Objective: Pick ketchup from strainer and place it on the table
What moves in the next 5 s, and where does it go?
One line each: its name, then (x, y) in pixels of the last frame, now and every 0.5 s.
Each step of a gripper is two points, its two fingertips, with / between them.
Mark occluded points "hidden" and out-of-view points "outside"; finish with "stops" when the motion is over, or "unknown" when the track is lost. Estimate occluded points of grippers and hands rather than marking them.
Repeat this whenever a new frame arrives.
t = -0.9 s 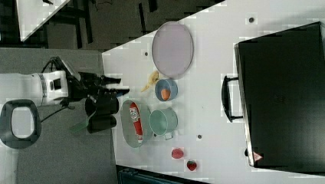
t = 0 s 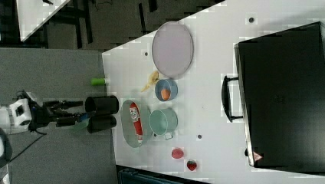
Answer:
red ketchup bottle: (136, 121) (136, 121) (136, 121) (136, 121) (136, 121) (137, 122) (121, 116) (104, 110) (102, 101) (133, 88) (164, 74)
robot gripper: (83, 103)/(88, 116) (94, 111)/(99, 120) (105, 119)/(110, 124) (121, 120)/(126, 123) (136, 120)/(141, 121) (137, 120)/(141, 121) (122, 115)/(127, 116) (106, 109)/(110, 111) (105, 102)/(110, 103) (137, 90)/(142, 91) (168, 79)/(174, 79)

